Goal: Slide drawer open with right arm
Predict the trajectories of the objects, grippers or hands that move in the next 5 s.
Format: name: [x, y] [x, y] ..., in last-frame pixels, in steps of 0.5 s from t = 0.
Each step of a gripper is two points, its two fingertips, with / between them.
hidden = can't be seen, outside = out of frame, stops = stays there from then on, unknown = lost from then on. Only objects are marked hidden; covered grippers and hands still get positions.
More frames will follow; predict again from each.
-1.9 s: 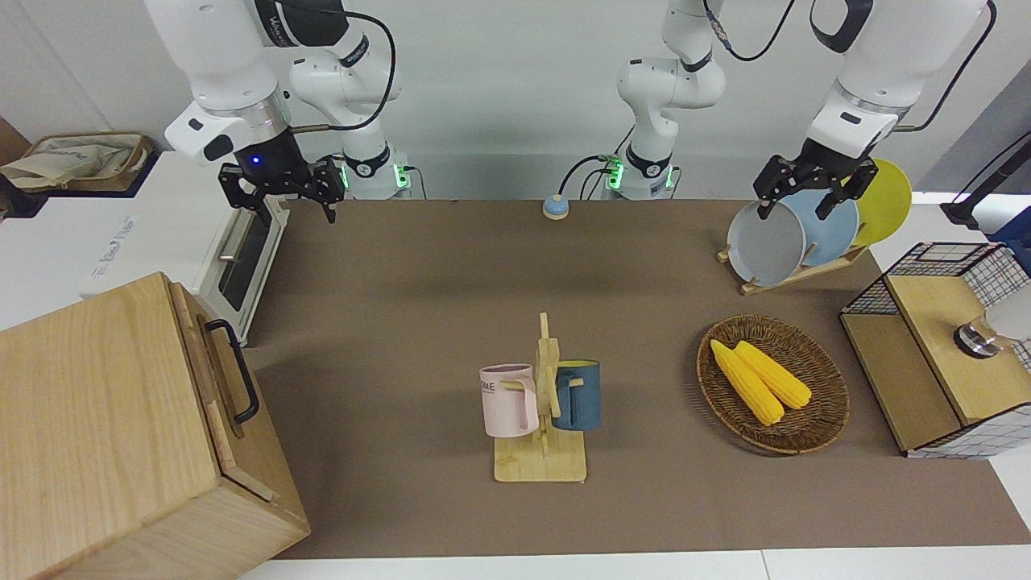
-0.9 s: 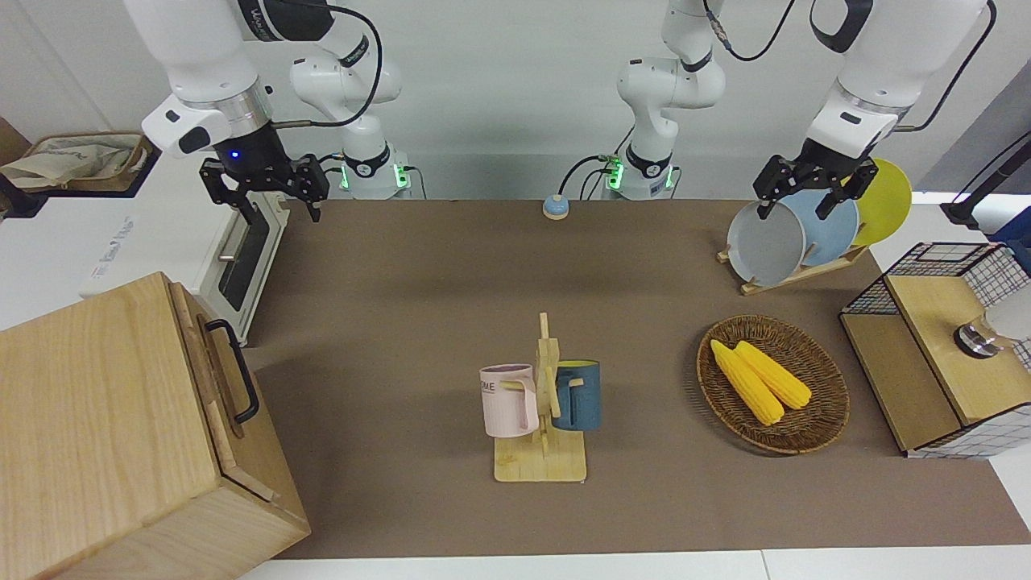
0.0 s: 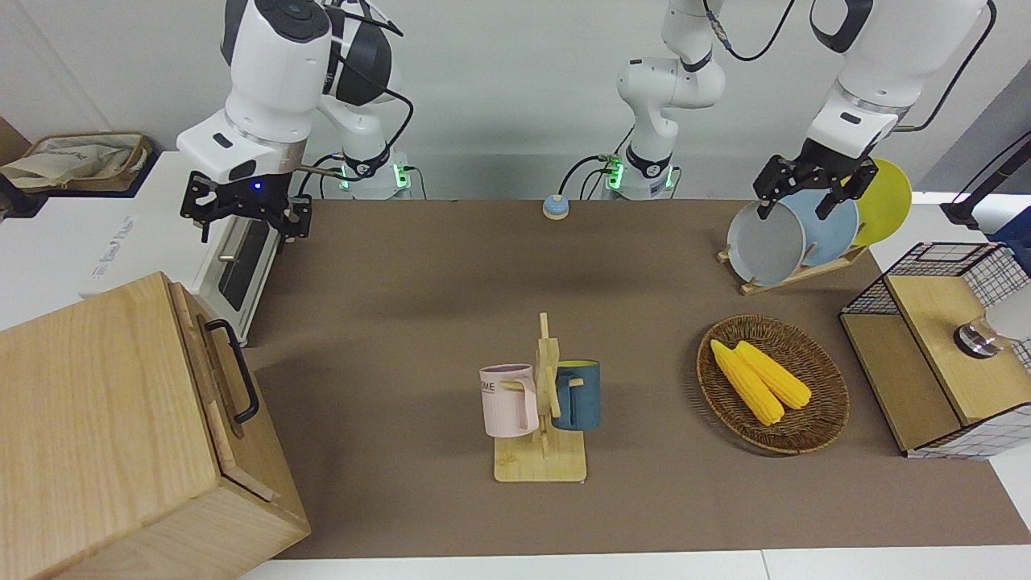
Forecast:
wooden drawer with black handle: [137, 430] [137, 430] [137, 430] [137, 430] [137, 430] [137, 430] [137, 430] [138, 430] [148, 426] [165, 418] [201, 402]
small green packet: hidden hidden hidden hidden hidden hidden hidden hidden hidden [179, 390] [209, 377]
robot's right gripper: [208, 239]/[276, 250] [195, 274]/[263, 287] [205, 312]/[264, 326] [214, 338]/[259, 356] [217, 354]/[254, 374] [220, 362]/[251, 384] [221, 361]/[244, 381] [230, 371]/[235, 376] [238, 367]/[243, 373] [256, 359]/[261, 365] [295, 343]/[298, 348]

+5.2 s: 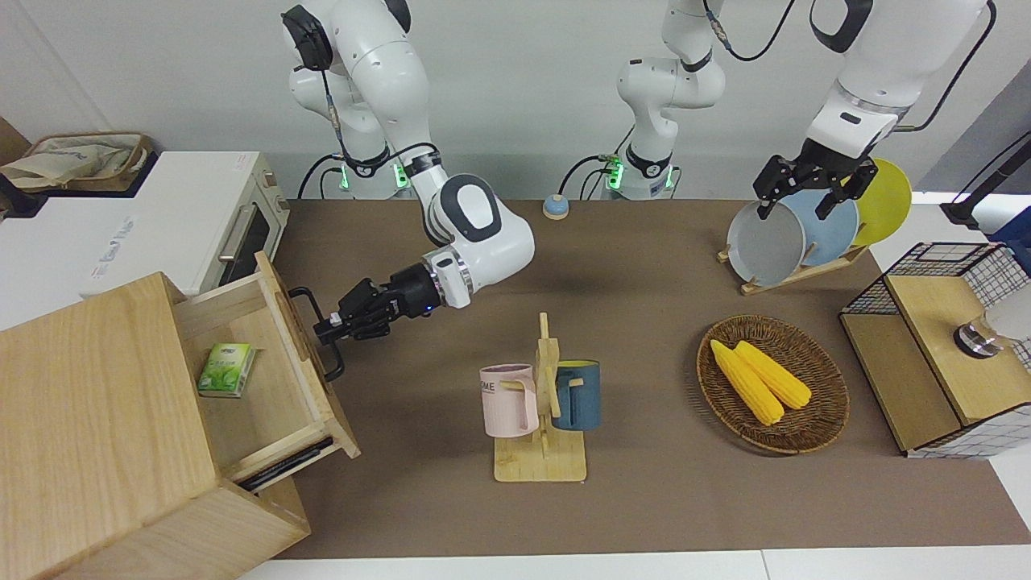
wooden drawer with black handle: [217, 395] [247, 381] [271, 371] [292, 361] [303, 356] stops
small green packet: [227, 369] [259, 354] [285, 343] [308, 332] [321, 327] stops
robot's right gripper: [317, 333]/[320, 338] [348, 319]/[351, 325] [374, 308]/[376, 313] [397, 296]/[399, 302] [408, 292]/[410, 298] [408, 290]/[410, 298] [416, 268]/[425, 300] [425, 264]/[440, 295] [432, 258]/[458, 285] [432, 251]/[467, 276] [408, 235]/[453, 258]

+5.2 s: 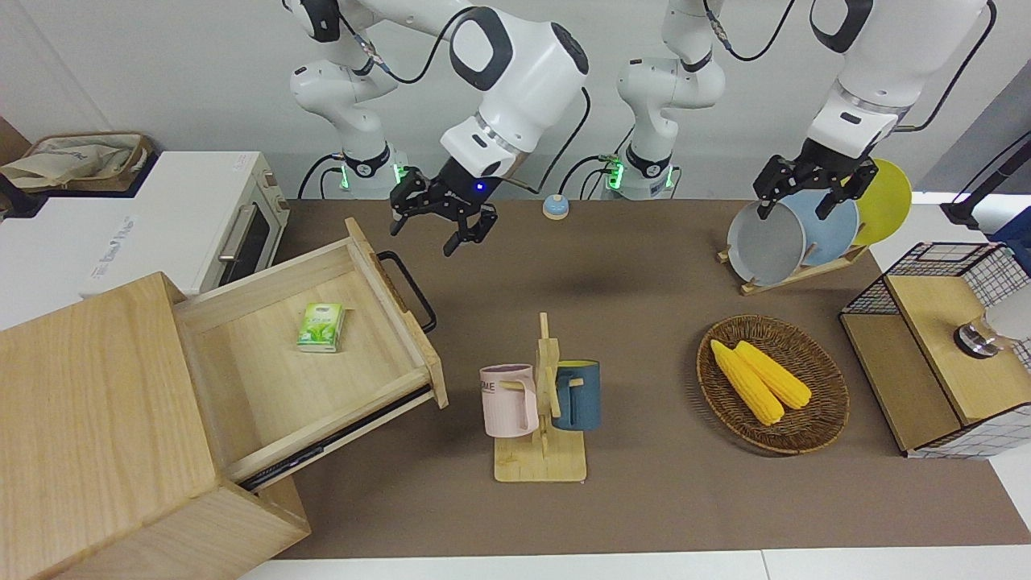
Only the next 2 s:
robot's right gripper: [395, 232]/[444, 252] [359, 228]/[418, 239] [305, 221]/[368, 225] [285, 212]/[345, 213] [273, 213]/[331, 211]

